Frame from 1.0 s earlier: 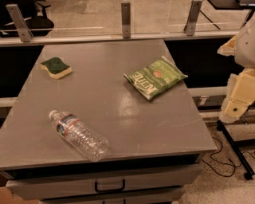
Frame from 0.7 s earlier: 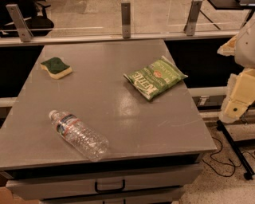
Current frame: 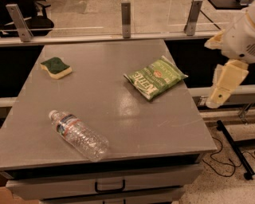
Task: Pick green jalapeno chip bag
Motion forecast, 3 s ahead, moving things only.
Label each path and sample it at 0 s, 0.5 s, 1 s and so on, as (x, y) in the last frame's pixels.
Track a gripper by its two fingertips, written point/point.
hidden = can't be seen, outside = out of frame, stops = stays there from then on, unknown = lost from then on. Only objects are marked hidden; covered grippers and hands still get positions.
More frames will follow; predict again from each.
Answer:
green jalapeno chip bag: (156, 78) (156, 78) (156, 78) (156, 77) (157, 73) (150, 63) (130, 49)
robot gripper: (212, 105)/(206, 45) (184, 92)/(185, 46) (170, 87)/(174, 54) (163, 83)/(167, 61) (160, 77)/(164, 66) (155, 62)/(158, 52) (138, 49)/(141, 37)

